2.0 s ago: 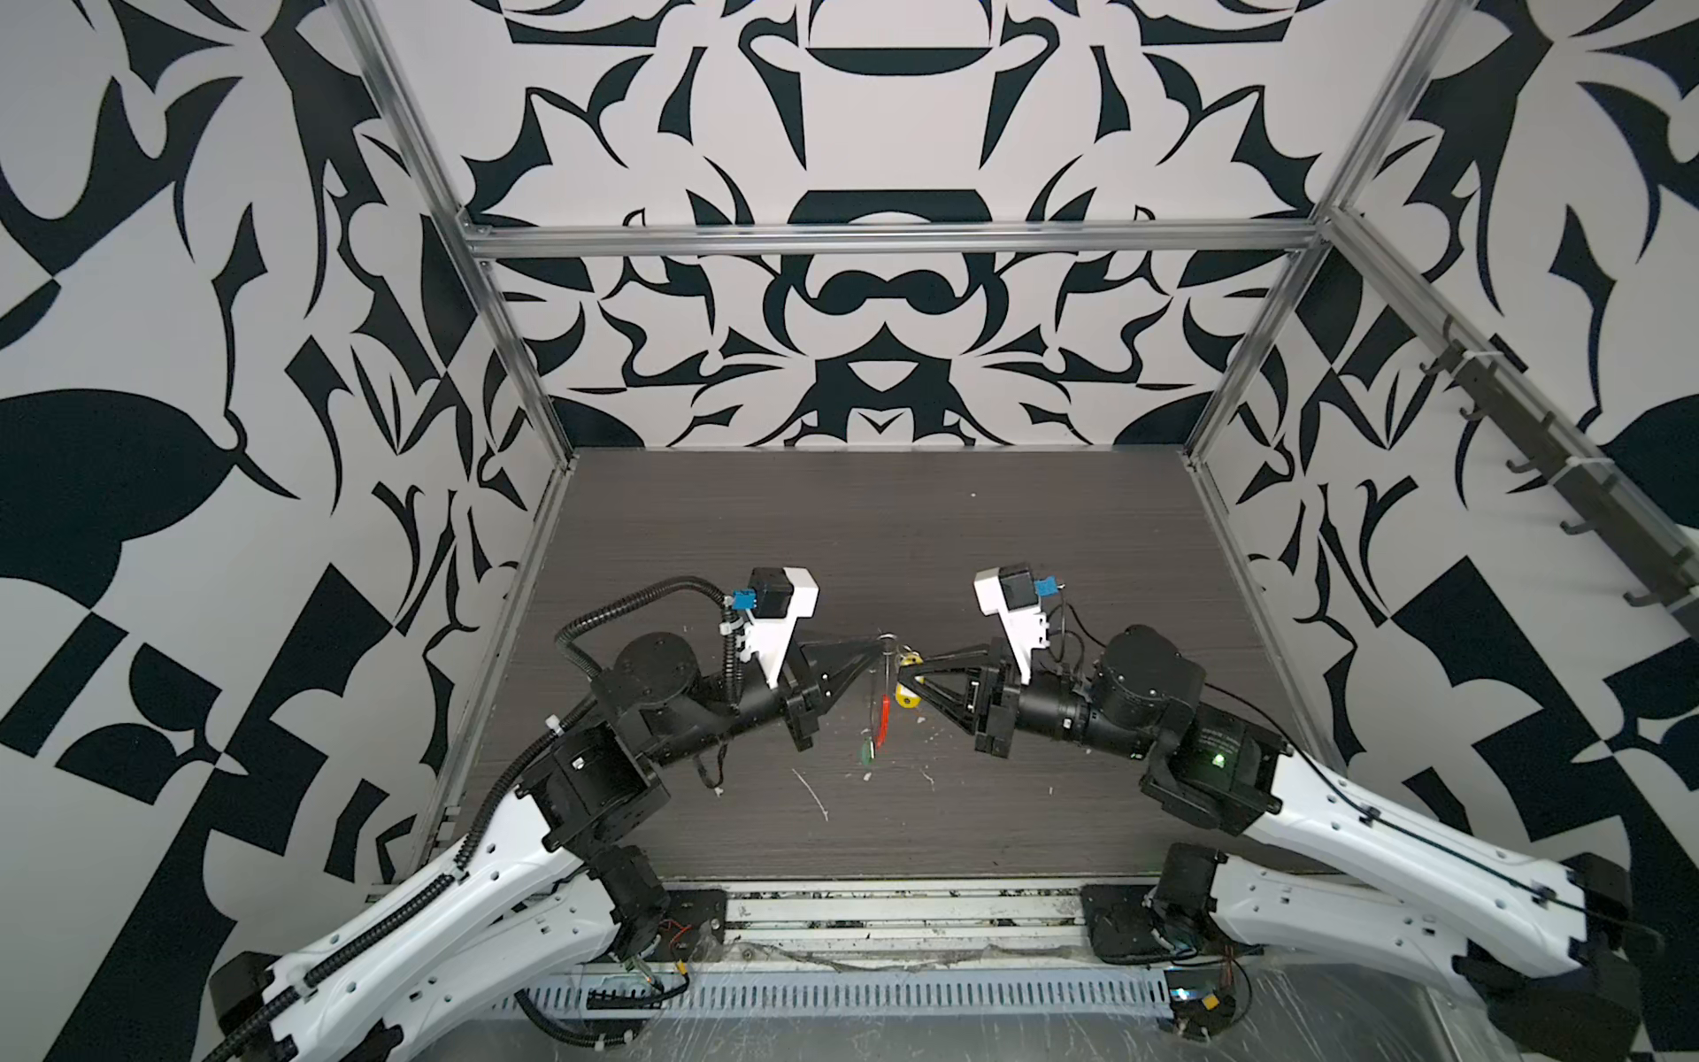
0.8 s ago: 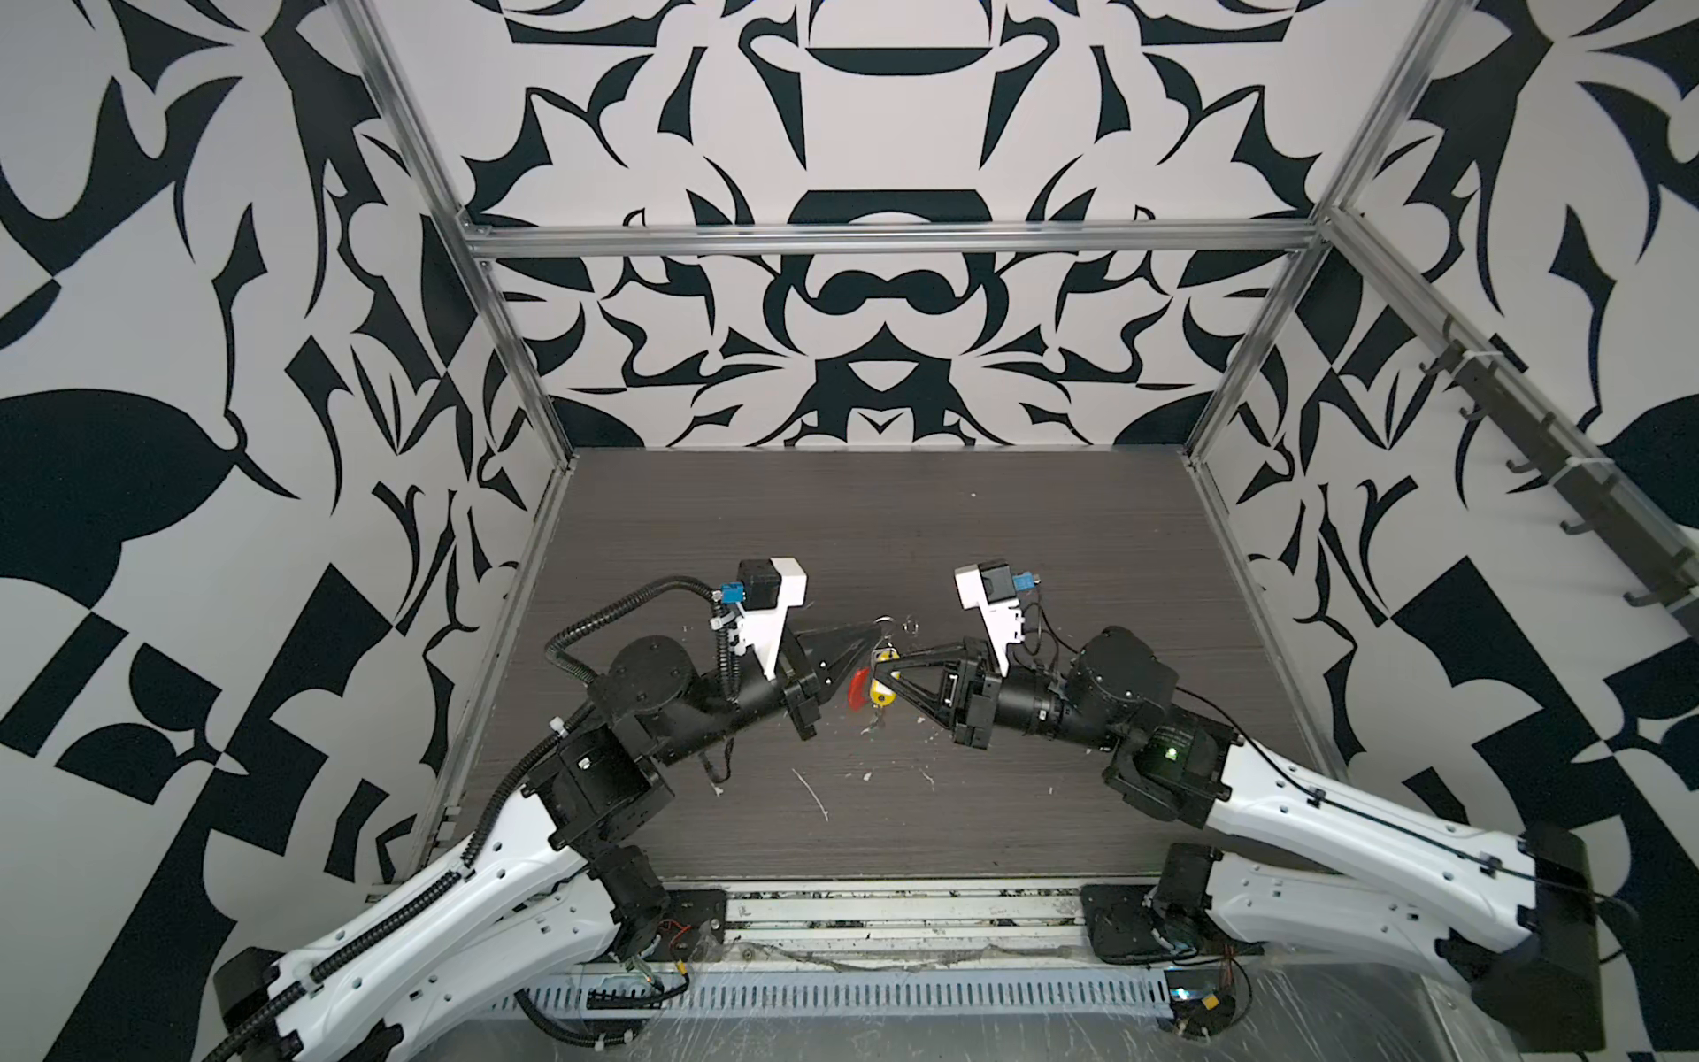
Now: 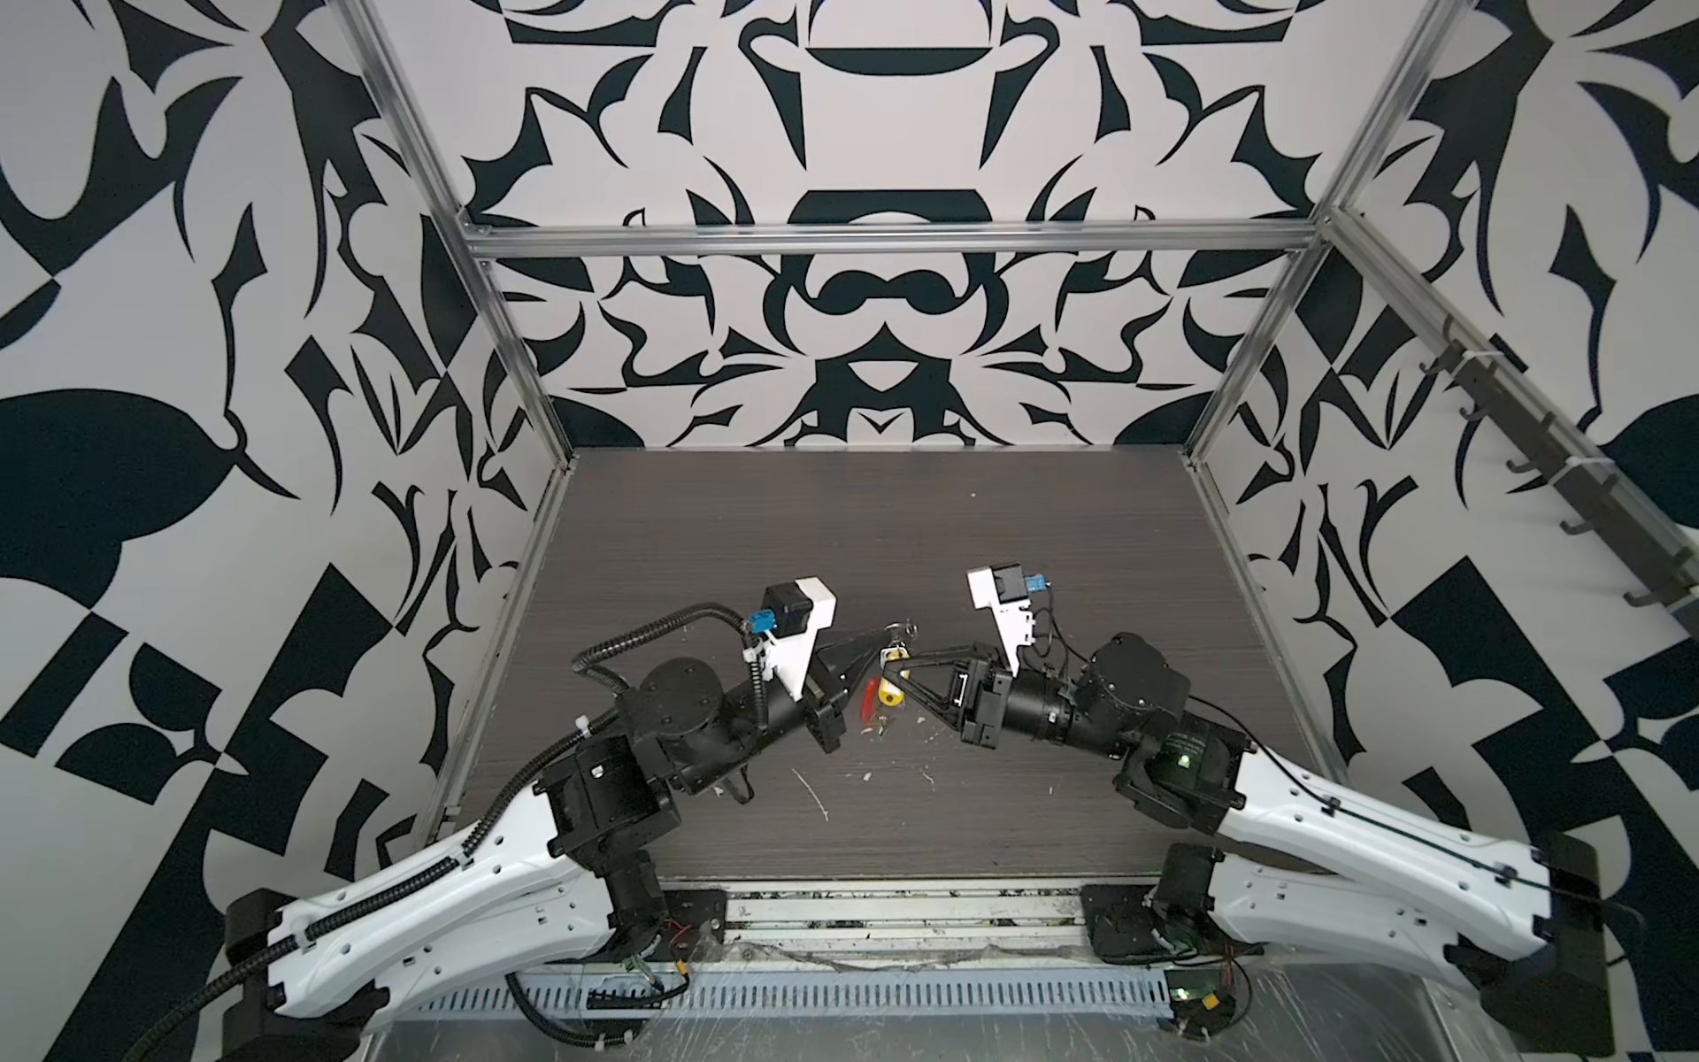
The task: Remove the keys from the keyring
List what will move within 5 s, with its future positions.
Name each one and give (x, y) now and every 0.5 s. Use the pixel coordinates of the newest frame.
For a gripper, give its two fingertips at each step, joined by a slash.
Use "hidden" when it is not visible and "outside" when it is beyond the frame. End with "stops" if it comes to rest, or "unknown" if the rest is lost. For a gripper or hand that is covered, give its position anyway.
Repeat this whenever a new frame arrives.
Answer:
large metal keyring with red grip: (876, 680) (889, 690) (901, 704) (915, 711) (924, 717) (927, 720) (928, 721) (938, 726) stops
key with yellow tag: (892, 680) (913, 685) (926, 694) (942, 698) (956, 696) (962, 688) (963, 676) (969, 671) (963, 670) stops
key with green tag: (876, 727) (879, 741) (892, 756) (911, 758) (919, 764) (919, 768) (915, 769) (927, 772) (932, 773) (928, 796) (931, 778)
robot's left gripper: (888, 630)/(889, 631) (894, 636)/(895, 636) (897, 649)/(898, 649) (903, 656)/(903, 657) (912, 665)/(912, 666) (917, 669)/(918, 670) (921, 673)/(921, 674) (934, 685)/(935, 686) stops
robot's right gripper: (885, 673)/(885, 672) (907, 678)/(908, 677) (921, 689)/(922, 688) (934, 691)/(935, 690) (951, 683)/(952, 681) stops

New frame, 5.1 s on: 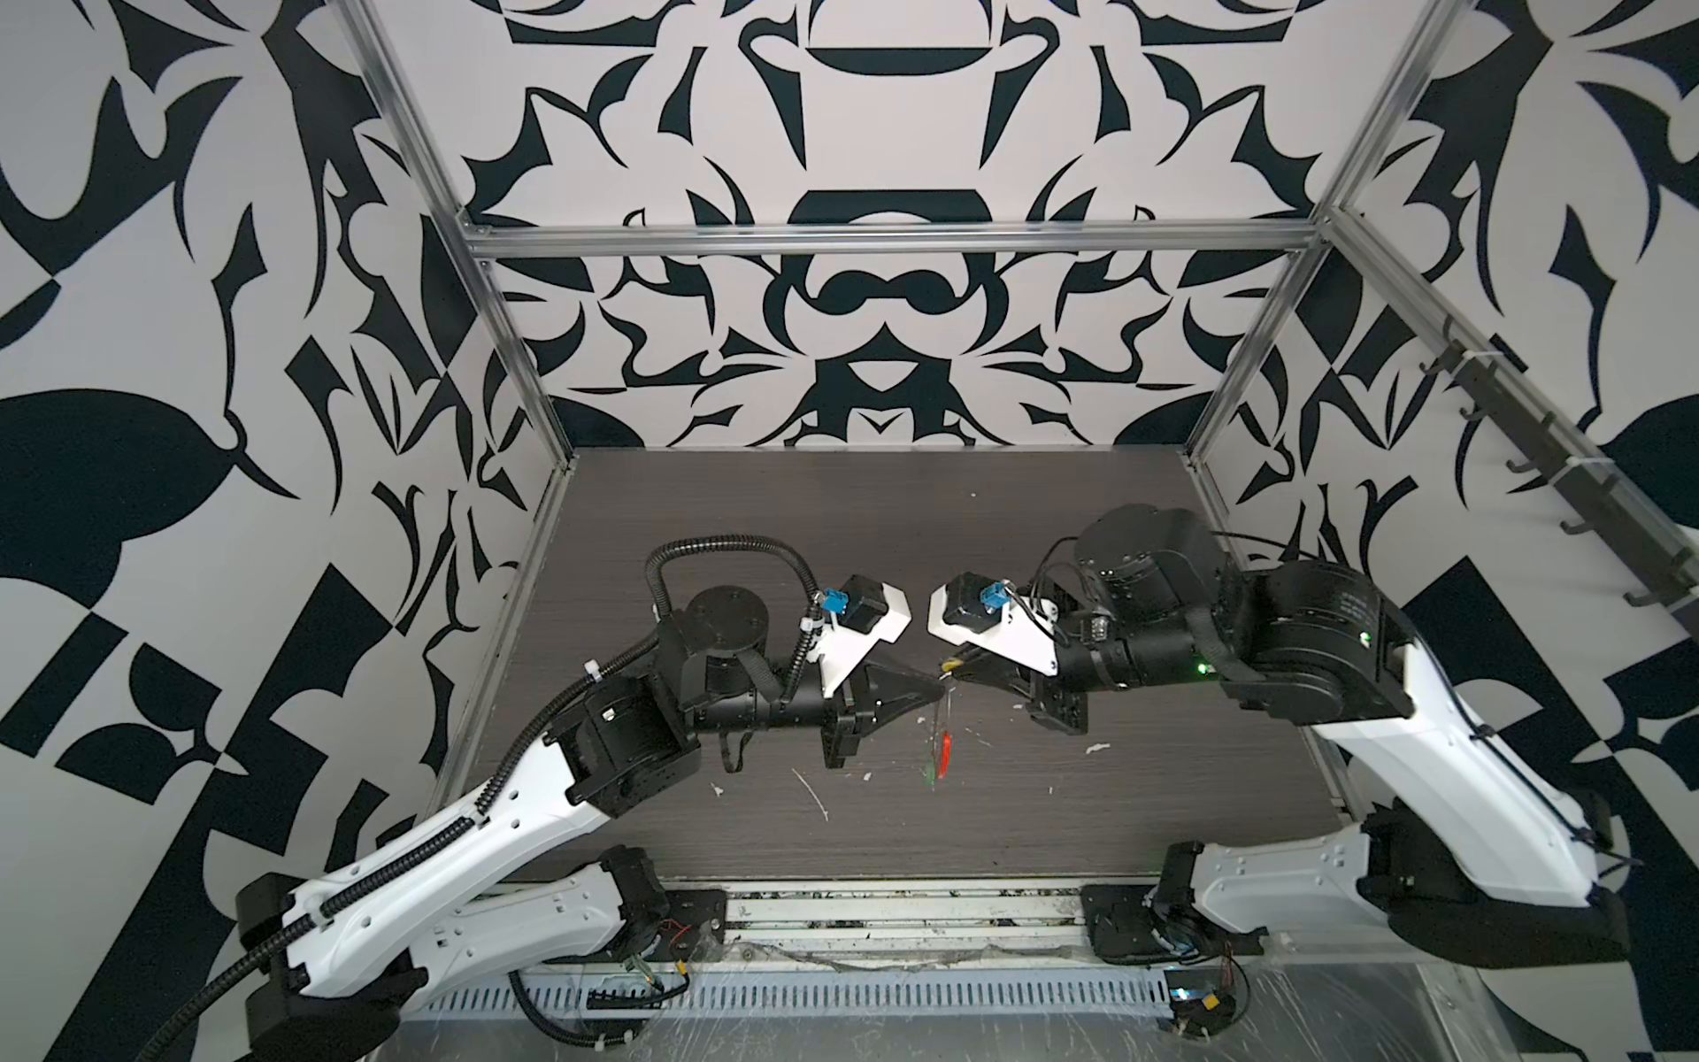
large metal keyring with red grip: (945, 730) (943, 747) (934, 752) (915, 727) (903, 697) (905, 704) (908, 704) (908, 704) (912, 696) (933, 698) (949, 713)
key with yellow tag: (956, 664) (946, 671) (938, 681) (920, 661) (904, 632) (897, 635) (903, 637) (905, 635) (913, 629) (931, 643) (941, 668)
key with green tag: (932, 773) (928, 786) (922, 799) (909, 781) (896, 747) (900, 765) (905, 754) (905, 749) (903, 749) (924, 744) (938, 754)
robot's left gripper: (944, 693)/(945, 694) (939, 711)/(939, 712) (934, 710)/(935, 711) (915, 676)/(915, 677) (900, 646)/(900, 647) (899, 650)/(899, 651) (903, 652)/(903, 653) (903, 652)/(903, 653) (897, 641)/(905, 653) (851, 622)/(885, 655) (902, 657)/(925, 699)
robot's right gripper: (953, 674)/(954, 665) (933, 654)/(935, 638) (902, 658)/(909, 624) (896, 626)/(914, 578) (944, 674)/(959, 631) (931, 650)/(938, 620) (915, 662)/(914, 642) (914, 654)/(914, 648) (916, 646)/(916, 646) (954, 647)/(954, 647) (968, 682)/(968, 681)

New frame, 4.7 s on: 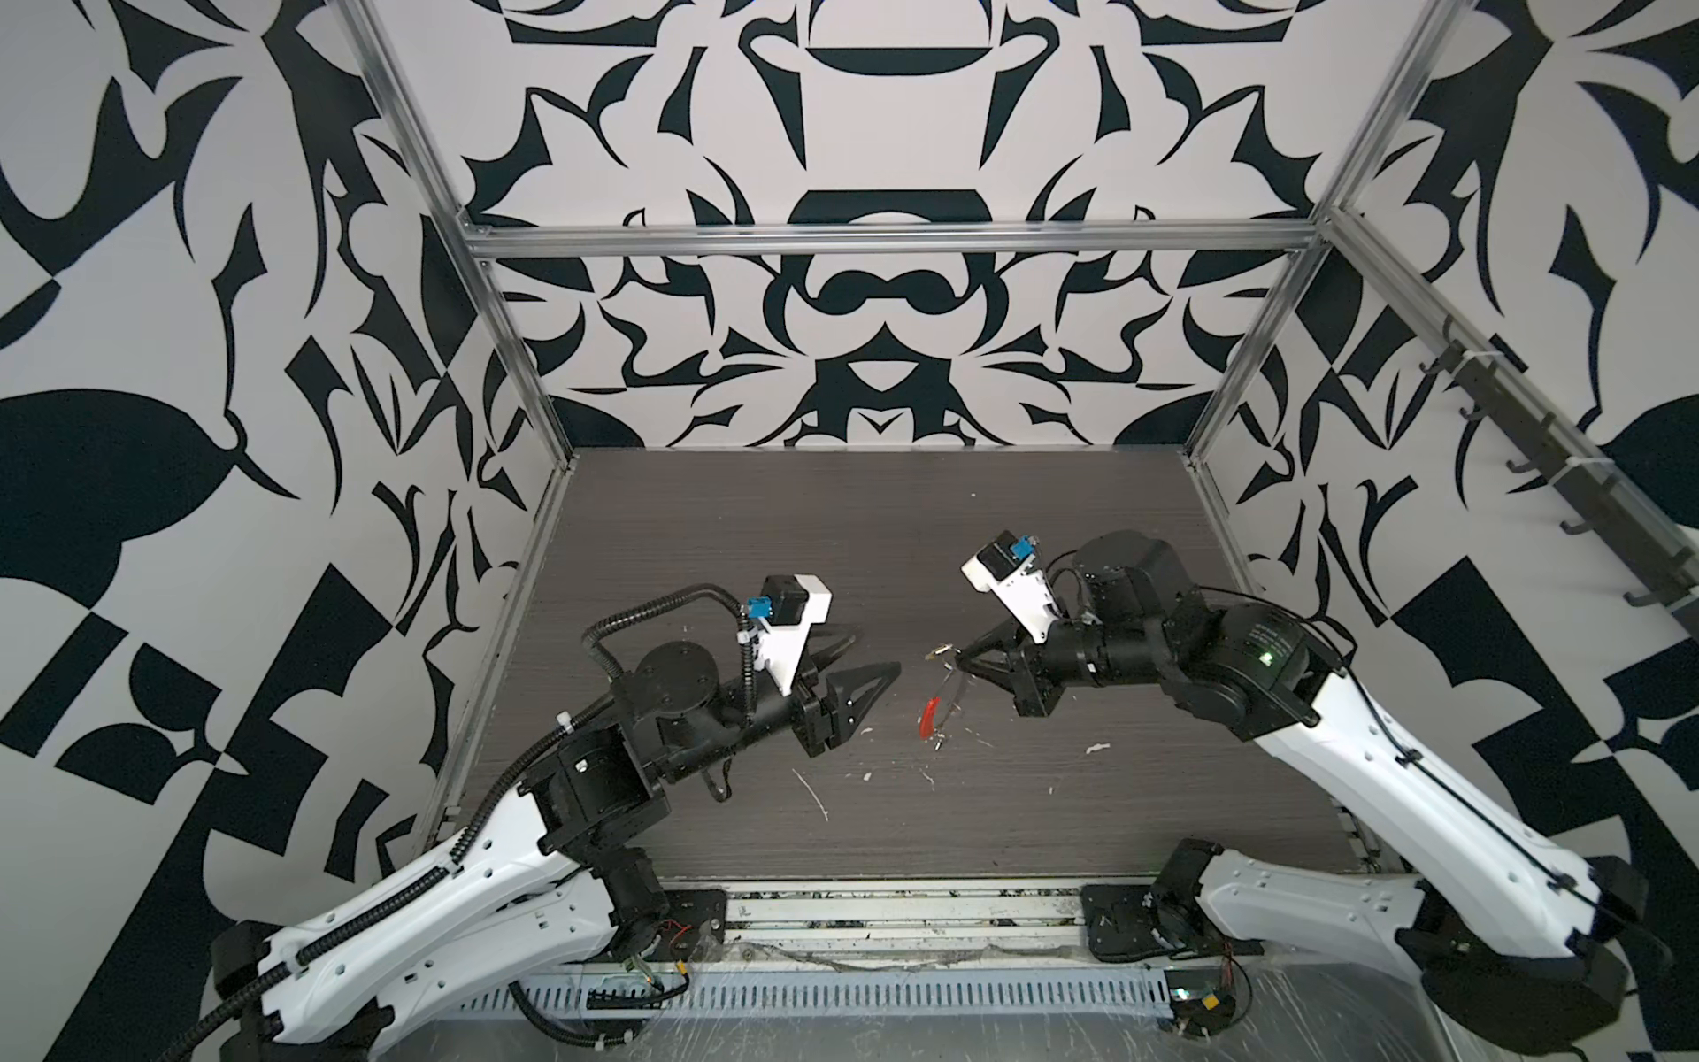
large metal keyring with red grip: (945, 701) (952, 721) (956, 736) (959, 734) (963, 729) (954, 716) (951, 711) (951, 697) (946, 689) (954, 691) (965, 694)
key with yellow tag: (940, 653) (941, 678) (941, 695) (941, 694) (942, 693) (936, 692) (935, 699) (943, 699) (934, 686) (893, 682) (845, 682)
key with green tag: (937, 741) (939, 762) (940, 782) (948, 785) (957, 781) (942, 759) (944, 771) (949, 742) (931, 753) (939, 752) (955, 742)
robot's left gripper: (868, 631)/(900, 668) (918, 658)/(939, 701) (934, 672)/(951, 711) (935, 676)/(951, 711) (941, 691)/(945, 699) (934, 685)/(935, 687) (939, 696)/(940, 698) (946, 694)/(947, 696) (945, 688)/(946, 690) (873, 651)/(875, 653) (821, 668)/(822, 668)

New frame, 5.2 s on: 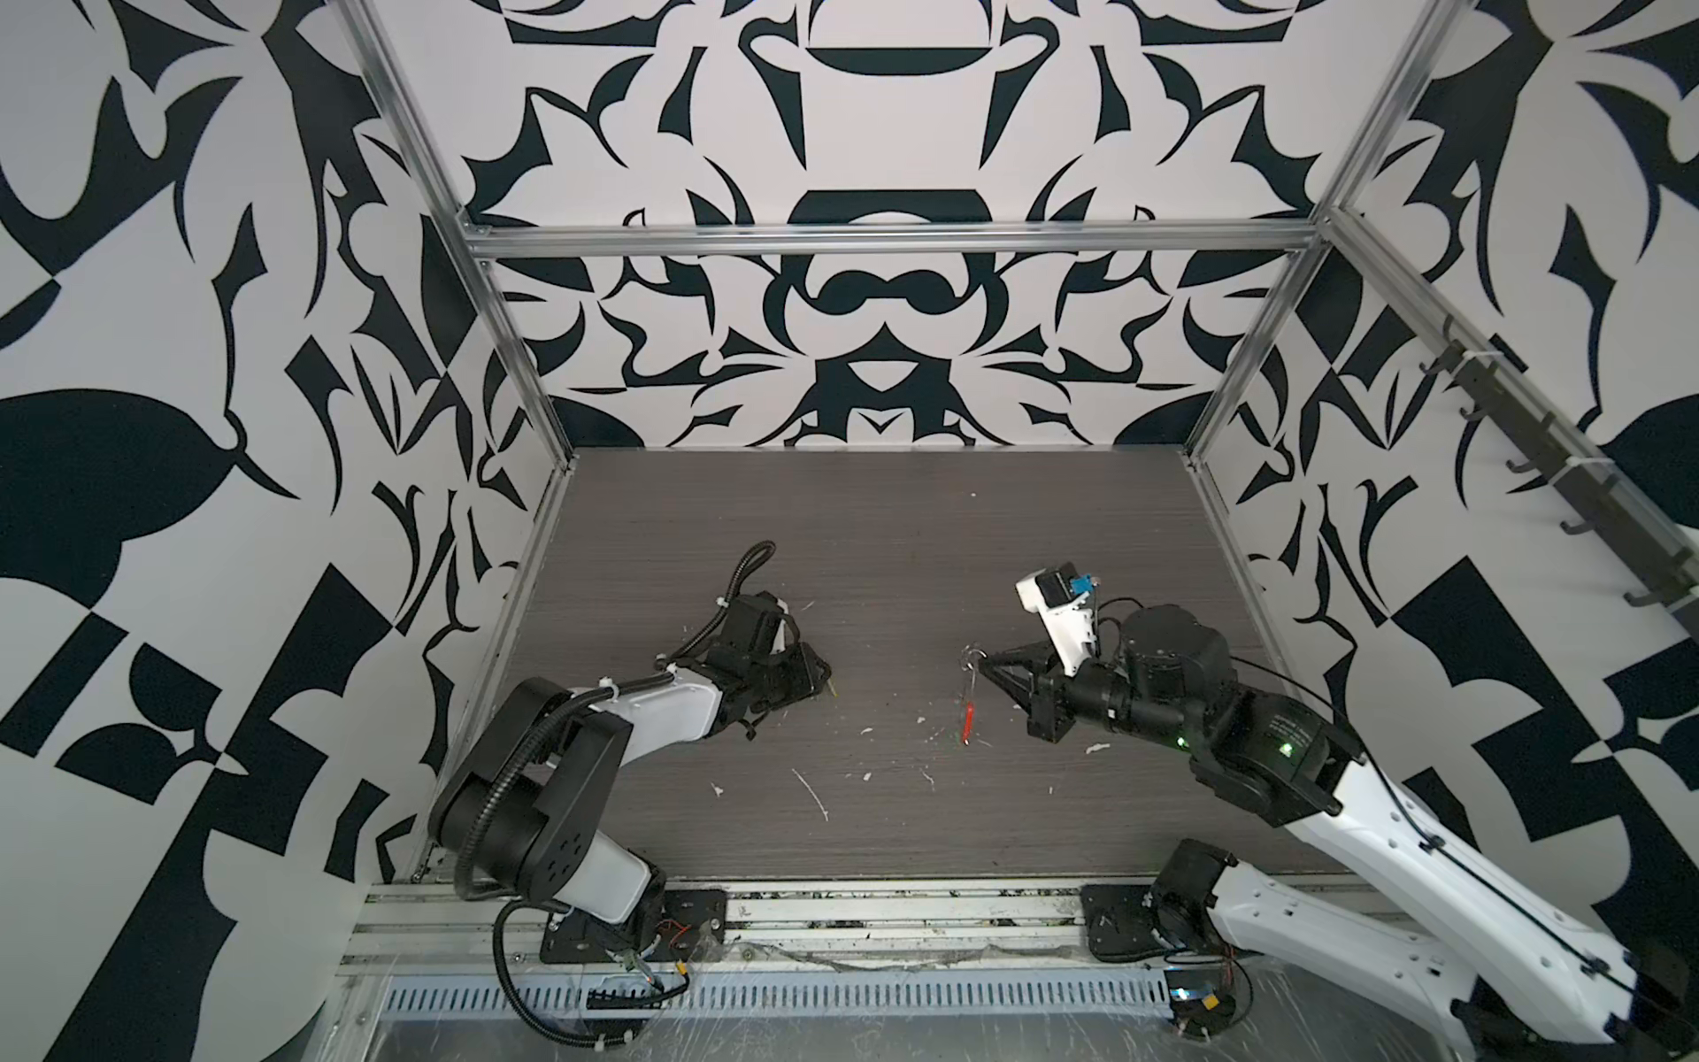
large metal keyring with red grip: (969, 696) (965, 696) (945, 681) (936, 677) (941, 677) (940, 673) (920, 656) (892, 625) stops
key with green tag: (961, 738) (957, 740) (930, 728) (928, 725) (933, 725) (934, 735) (934, 736) (915, 710) (924, 690) stops
robot's left gripper: (808, 679)/(829, 670) (805, 652)/(833, 641) (878, 638)/(910, 657) (912, 663)/(943, 687) (923, 670)/(934, 679) (928, 672)/(931, 674) (906, 656)/(910, 658) (861, 617)/(864, 617) (872, 609)/(875, 609) stops
robot's right gripper: (981, 665)/(982, 665) (980, 663)/(980, 663) (968, 644)/(969, 644) (959, 637)/(960, 637) (956, 637)/(956, 636) (957, 630)/(961, 628) (981, 637)/(1015, 628) (956, 688)/(977, 671) (923, 708)/(938, 687) stops

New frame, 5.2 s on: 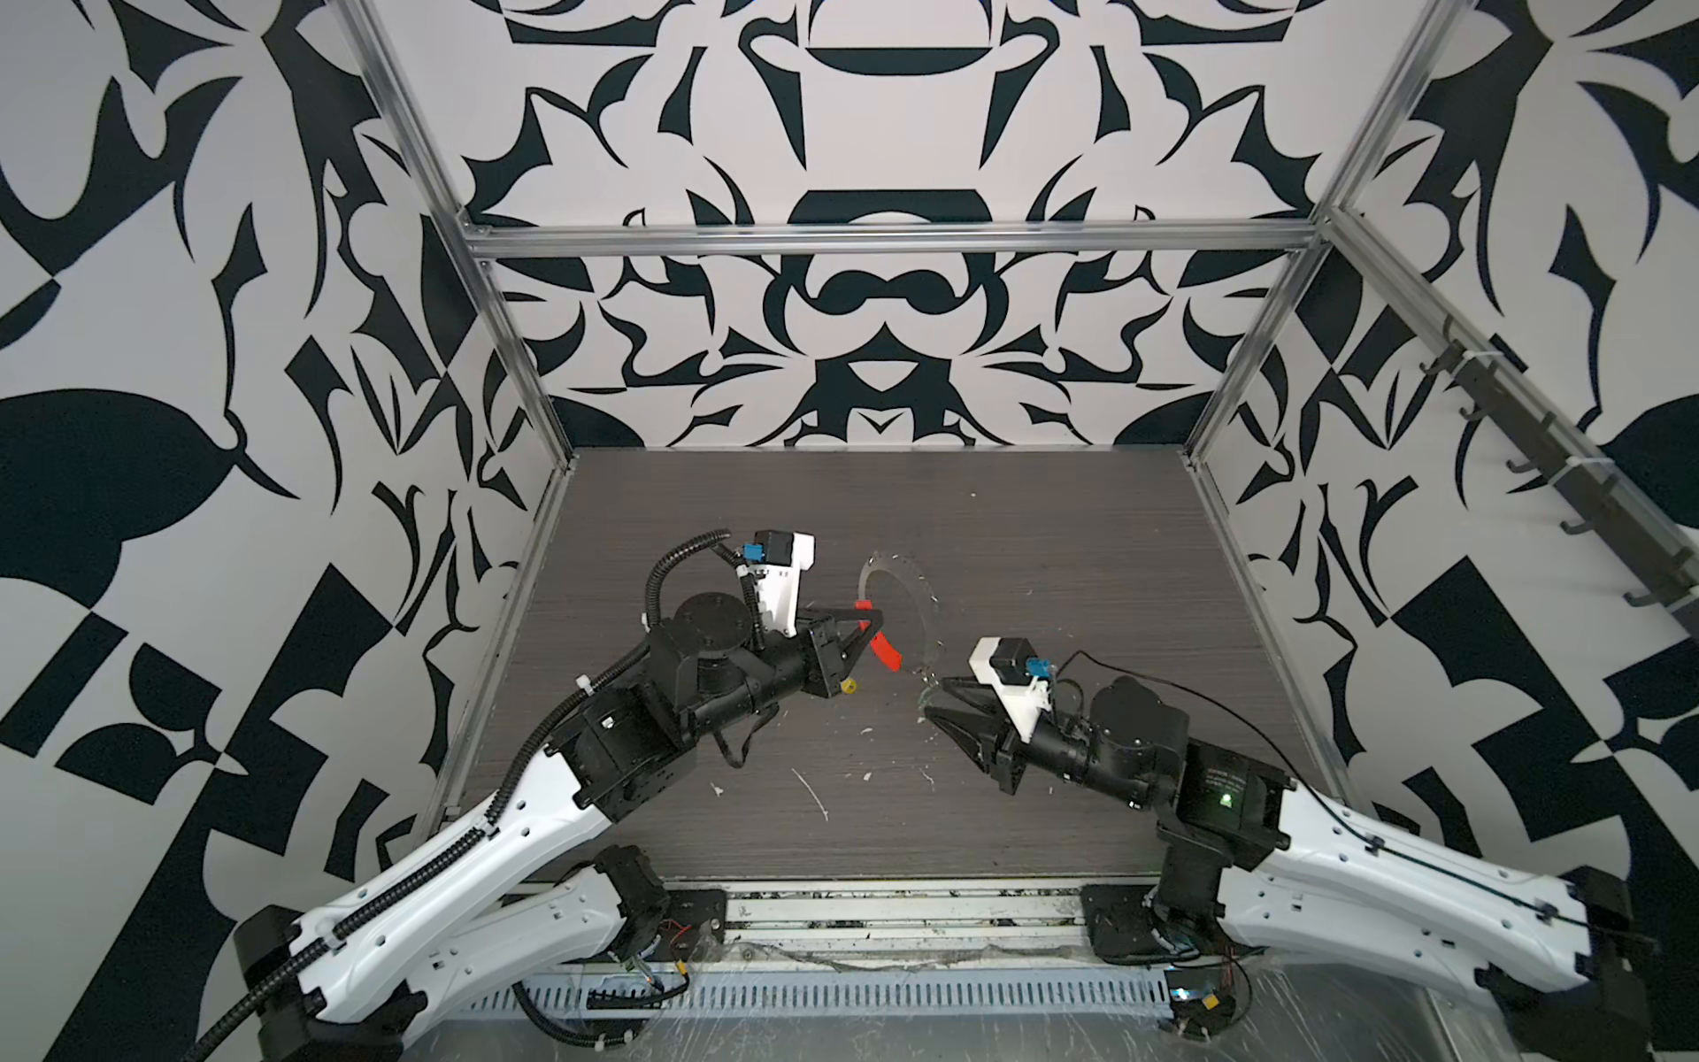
large metal keyring with red grip: (897, 613) (897, 613) (892, 608) (888, 609) (881, 622) (893, 667) (901, 684) (918, 742) (916, 735) (966, 722) (947, 716)
robot's left gripper: (877, 615)/(880, 616) (874, 615)/(877, 615) (873, 613)/(876, 613) (873, 612)/(876, 613) (866, 615)/(888, 615) (847, 622)/(879, 629) (897, 658)/(919, 686) (922, 677)/(931, 696) (924, 681)/(928, 688) (924, 680)/(925, 681) (912, 672)/(912, 673)
robot's right gripper: (927, 710)/(942, 684) (924, 686)/(939, 667) (926, 678)/(932, 670) (934, 670)/(934, 669) (936, 663)/(936, 662) (952, 654)/(952, 654) (947, 668)/(947, 667) (930, 695)/(930, 694) (934, 688)/(934, 688) (936, 677)/(936, 677) (954, 651)/(963, 628)

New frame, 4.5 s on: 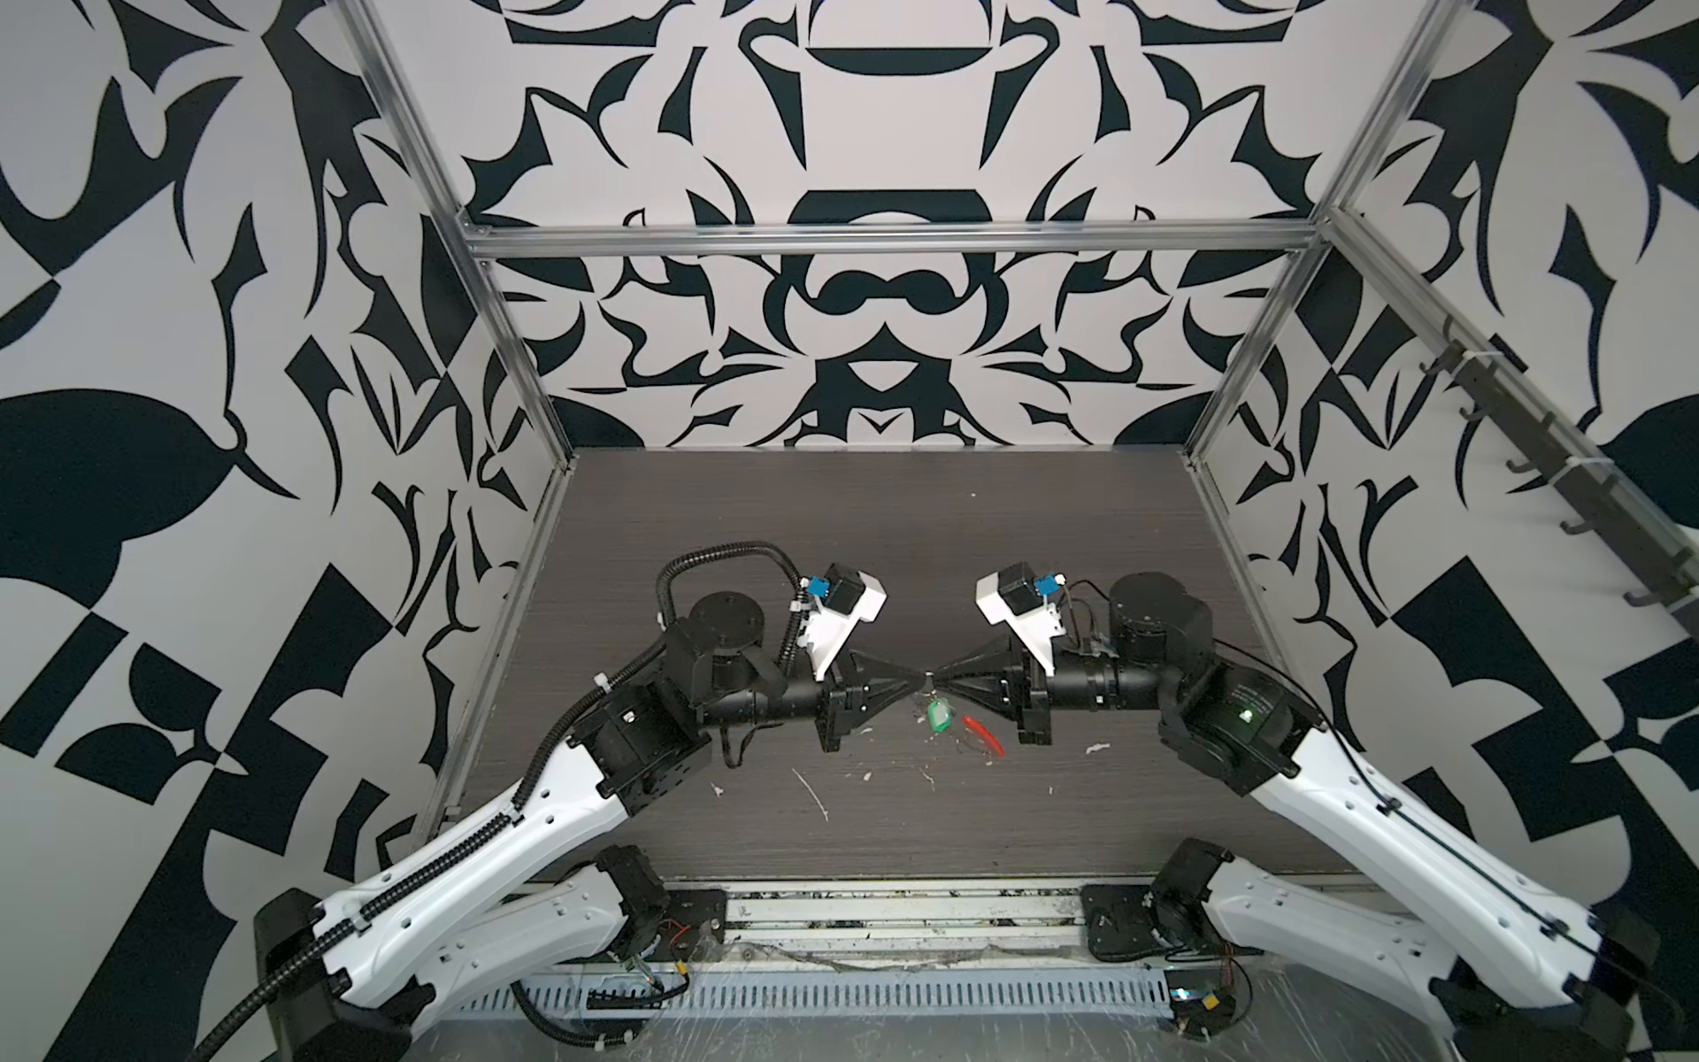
large metal keyring with red grip: (966, 722) (947, 716) (931, 710) (919, 702) (916, 684) (905, 687) (902, 713) (911, 742) (922, 751) (919, 737) (902, 715)
key with green tag: (937, 712) (918, 697) (911, 693) (907, 688) (903, 675) (904, 678) (914, 697) (925, 725) (925, 727) (923, 715) (909, 698)
robot's left gripper: (924, 680)/(925, 681) (912, 672)/(912, 673) (904, 654)/(904, 655) (899, 642)/(899, 643) (895, 640)/(895, 641) (895, 640)/(896, 642) (871, 639)/(892, 672) (908, 671)/(920, 696) (922, 696)/(923, 700) (916, 684)/(916, 684) (903, 664)/(903, 665)
robot's right gripper: (936, 677)/(936, 677) (954, 652)/(963, 628) (942, 639)/(950, 613) (908, 671)/(911, 649) (914, 651)/(918, 638) (912, 641)/(912, 641) (932, 656)/(932, 656) (931, 702)/(931, 701) (934, 697)/(934, 697) (948, 692)/(954, 658) (949, 701)/(956, 666)

